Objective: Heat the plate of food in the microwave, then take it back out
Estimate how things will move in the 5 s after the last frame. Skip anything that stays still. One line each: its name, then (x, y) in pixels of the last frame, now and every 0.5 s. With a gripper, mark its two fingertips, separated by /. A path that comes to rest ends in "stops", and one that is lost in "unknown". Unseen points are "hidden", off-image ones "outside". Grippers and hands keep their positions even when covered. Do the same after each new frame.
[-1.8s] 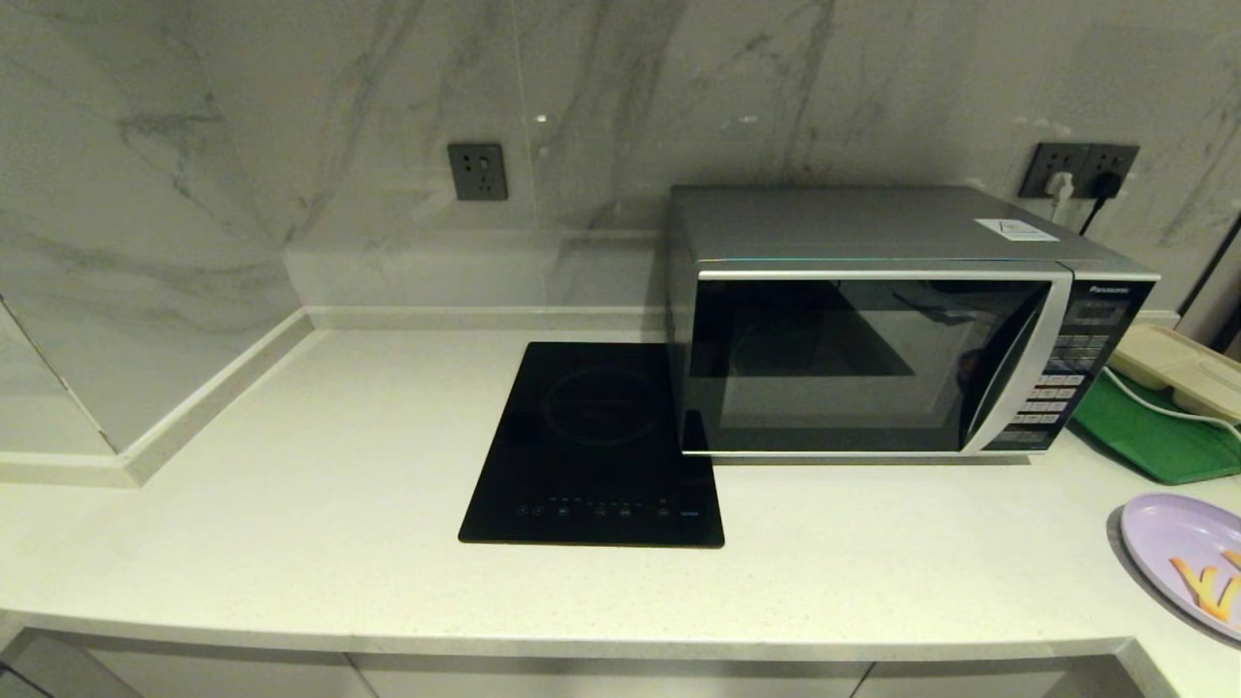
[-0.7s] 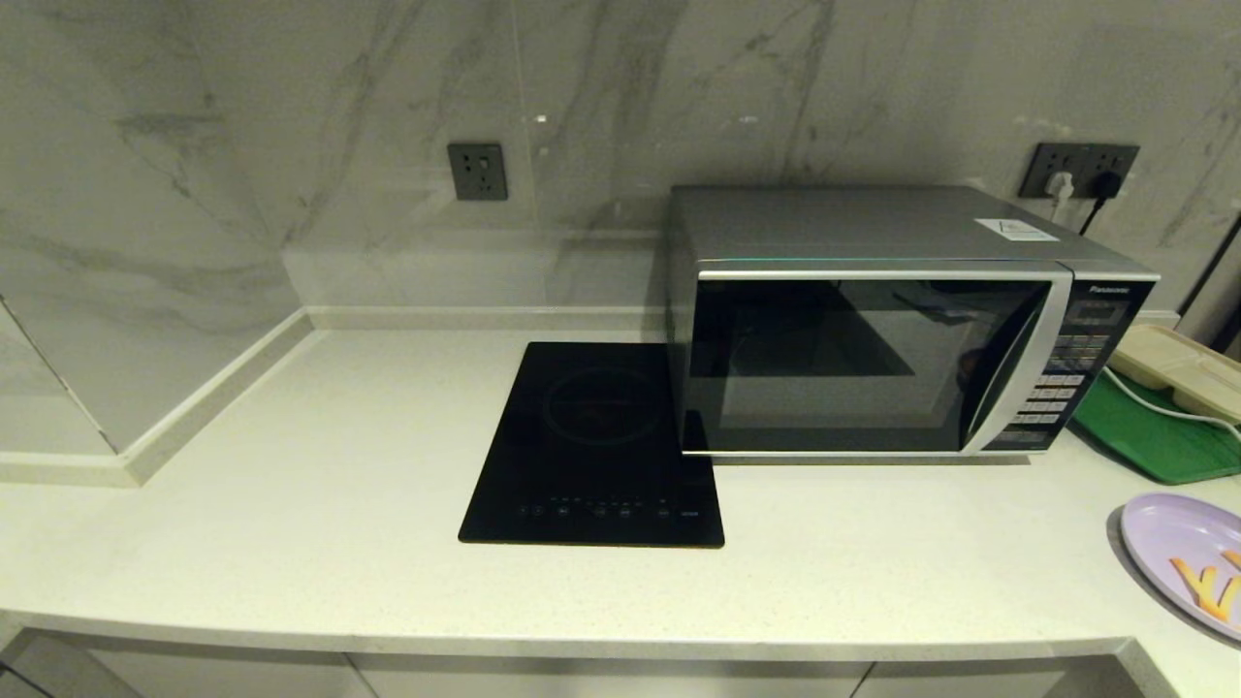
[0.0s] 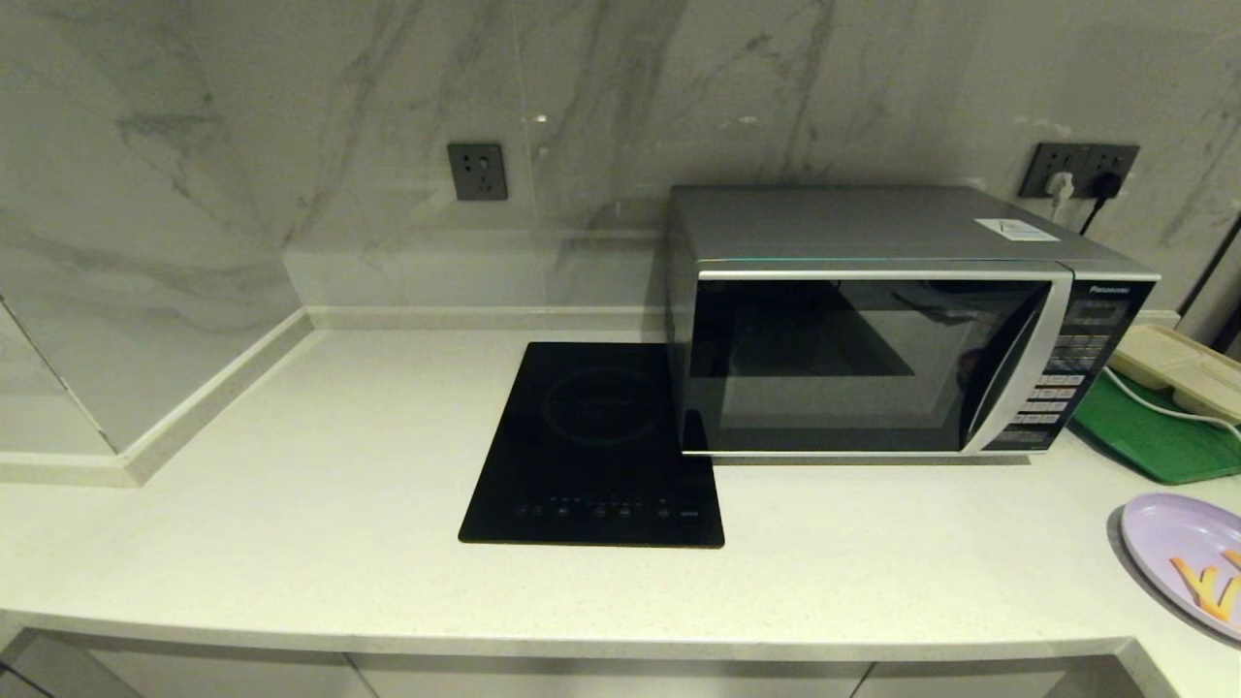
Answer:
robot's right gripper: outside outside outside (1127, 287)/outside (1041, 342)/(1175, 352) (1006, 371)/(1126, 384) (1004, 372)/(1117, 387) (994, 359)/(1102, 375) (1000, 357)/(1104, 375) (1009, 360)/(1111, 382) (1018, 363)/(1118, 392)

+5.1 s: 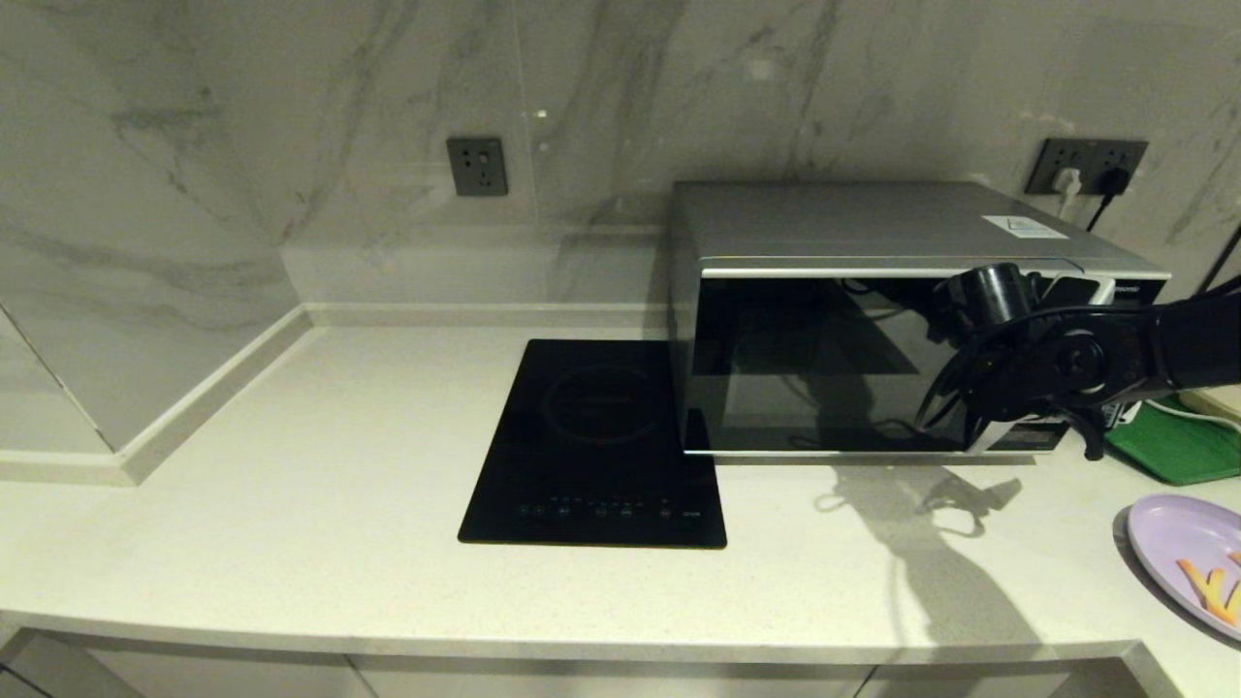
microwave door: (855, 366) (855, 366) (864, 366) (866, 373) (867, 374) (867, 374) (867, 374) (868, 376) (879, 387) (893, 403) (899, 412)
robot's right gripper: (1021, 365)/(1120, 396) (1025, 369)/(1124, 402) (1033, 377)/(1137, 412) (1024, 387)/(1134, 422) (941, 389)/(1016, 403) (1059, 238)/(1062, 239) (1014, 234)/(1017, 235) (1008, 262)/(1011, 263) (1021, 281)/(1023, 282) (1071, 260)/(1074, 261) (1056, 303)/(1059, 304)

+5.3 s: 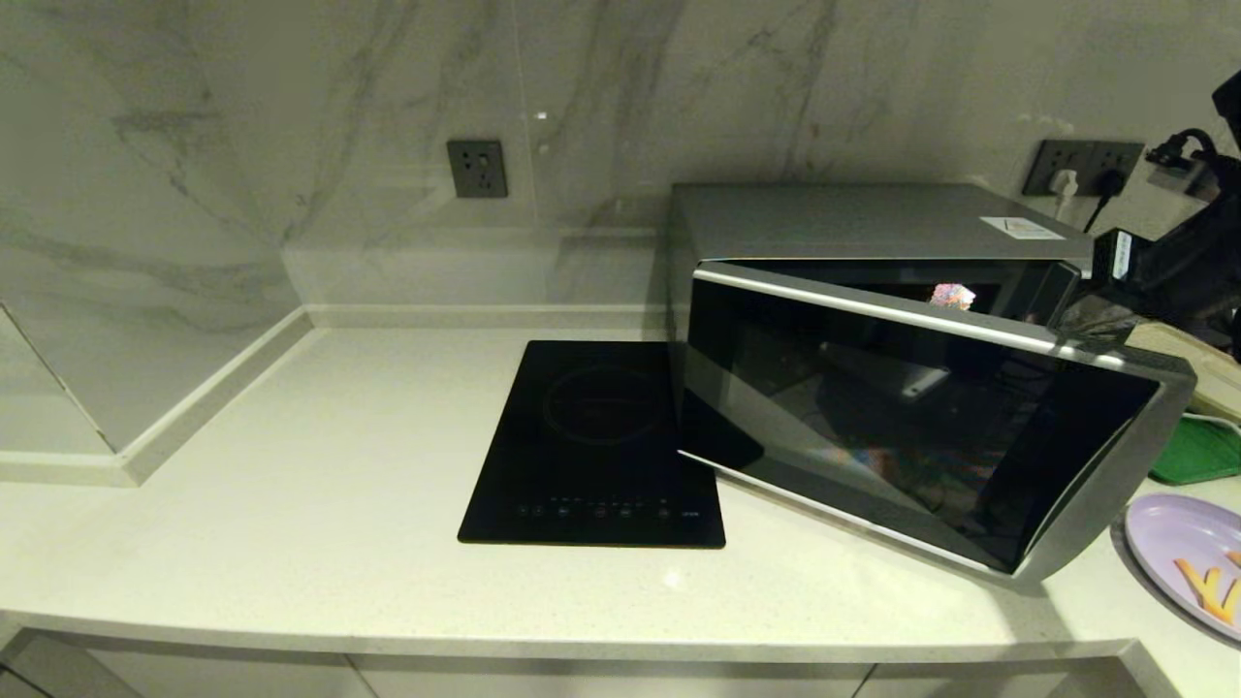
microwave door: (902, 417) (894, 473) (778, 506) (758, 512) (767, 512) (724, 510) (710, 510) (726, 510) stops
robot's right gripper: (1056, 318)/(1058, 319) (1069, 387)/(1071, 388) (1060, 415)/(1062, 415) (931, 465)/(932, 464) (867, 497)/(868, 495) (800, 532)/(802, 529) (789, 533)/(791, 531) (799, 523)/(801, 521) (921, 435)/(925, 435) (1192, 454)/(1207, 464) outside

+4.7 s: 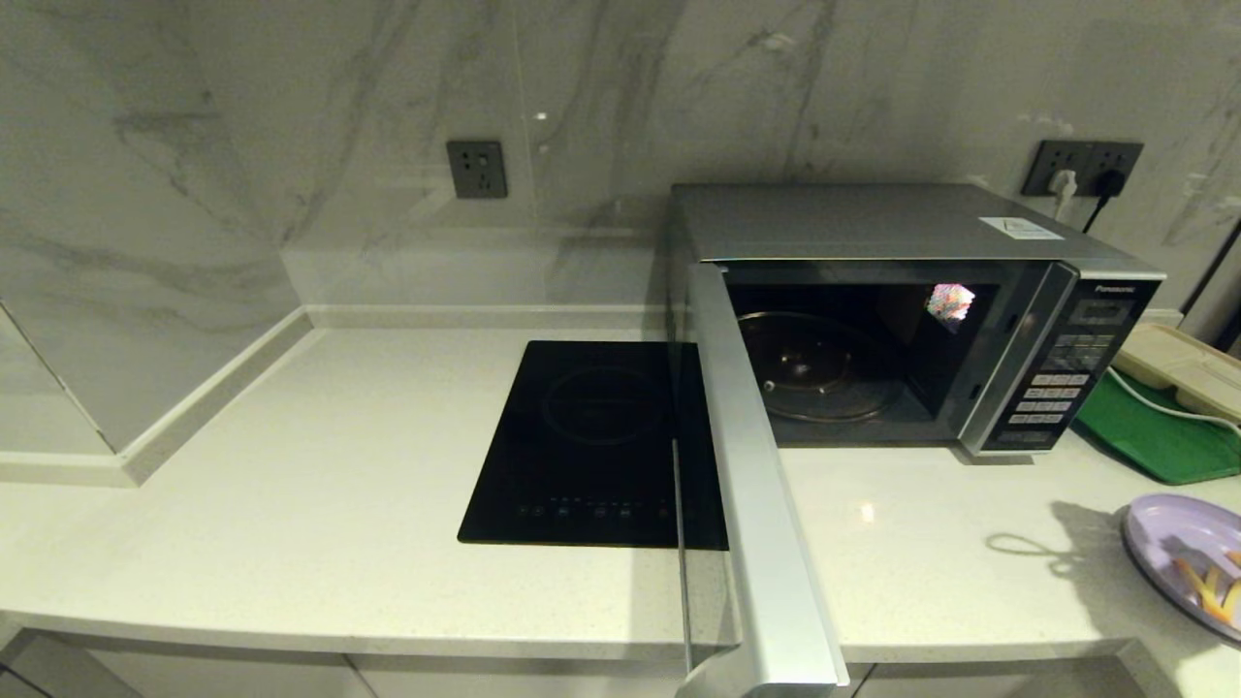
purple plate of fries: (1212, 568) (1212, 568) (1212, 568) (1212, 568) (1212, 568) (1213, 569) (1215, 572) (1210, 572) (1210, 572) (1212, 572) (1236, 579)

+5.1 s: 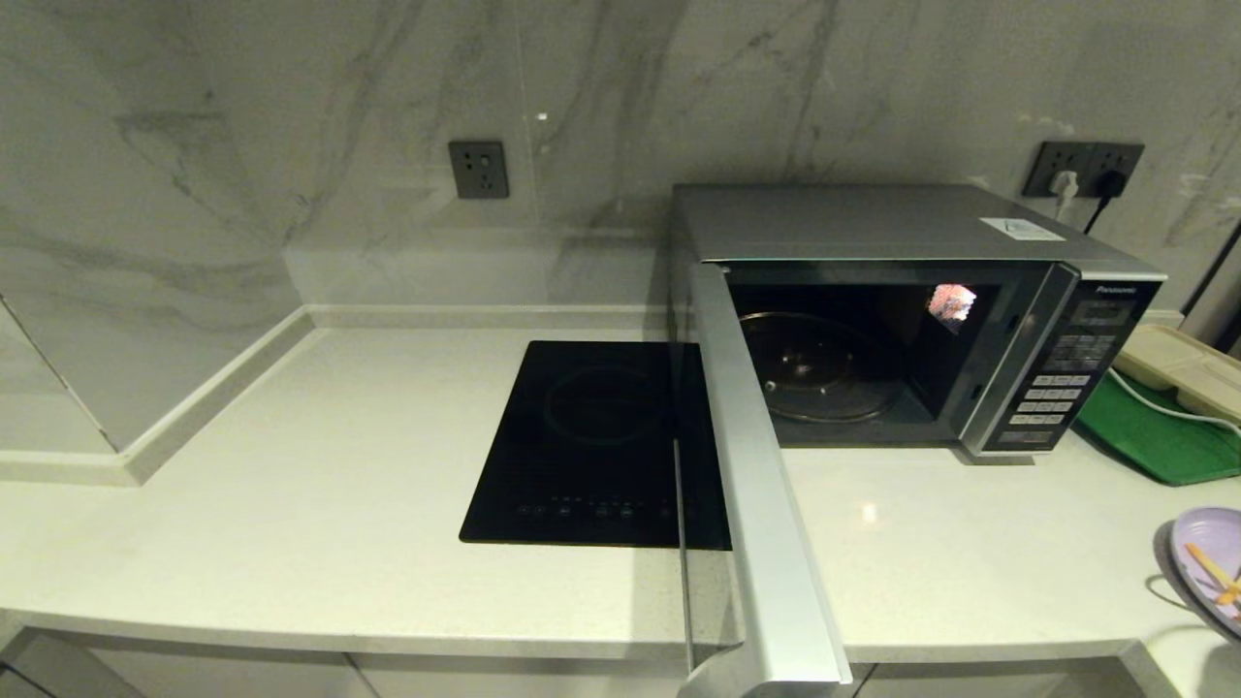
purple plate of fries: (1239, 580) (1236, 580) (1222, 582) (1188, 582) (1122, 551) (1040, 505) (958, 459) (867, 407) (832, 373) (819, 366) (809, 363)
robot's right gripper: outside outside outside outside (1232, 631)/(1235, 633) (1148, 584)/(1150, 587) (1042, 504)/(1044, 506) (940, 441)/(942, 443) (889, 409)/(891, 411) (869, 395)/(870, 396) (859, 393)/(860, 394)

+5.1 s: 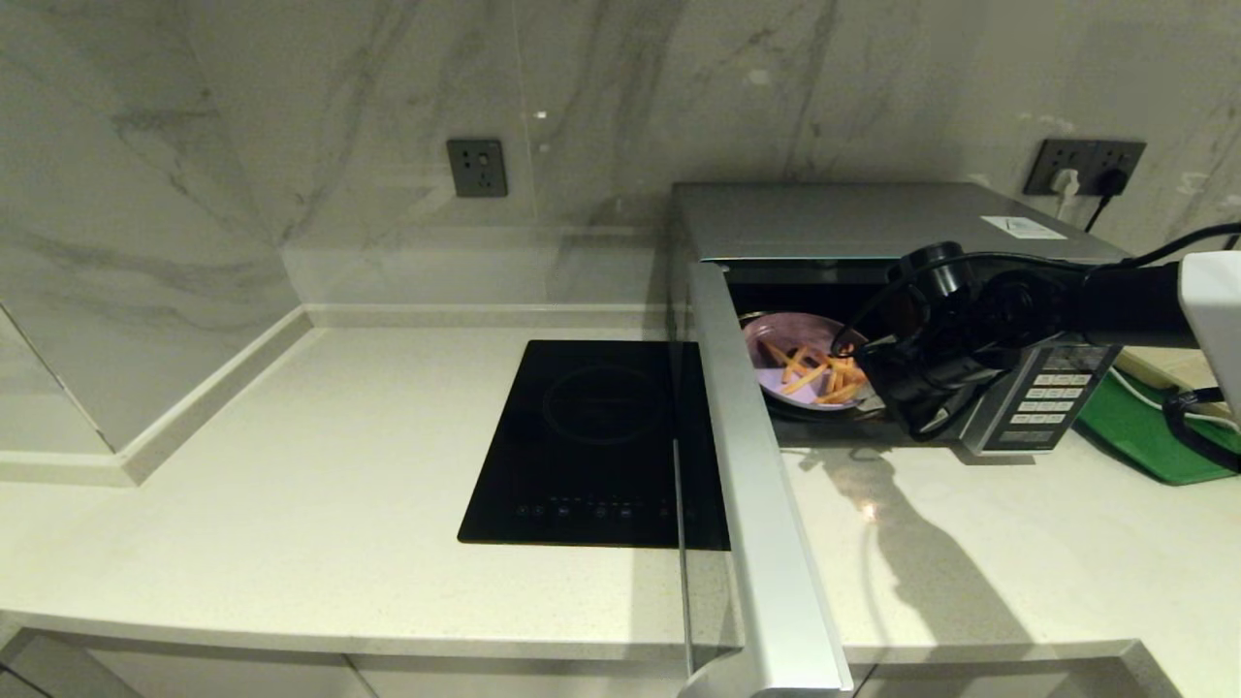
microwave door: (727, 510) (727, 510) (727, 510) (727, 510) (727, 510) (727, 510) (727, 510) (727, 510) (736, 511) (771, 513) (803, 512)
robot's right gripper: (859, 393)/(860, 395) (857, 392)/(858, 394) (859, 395)/(861, 399) (851, 368)/(877, 407) (872, 352)/(916, 412) (969, 422)/(1013, 463) (1020, 340)/(1023, 342) (793, 388)/(797, 389) (702, 445)/(706, 444) (699, 514)/(703, 513) (762, 541)/(766, 540)

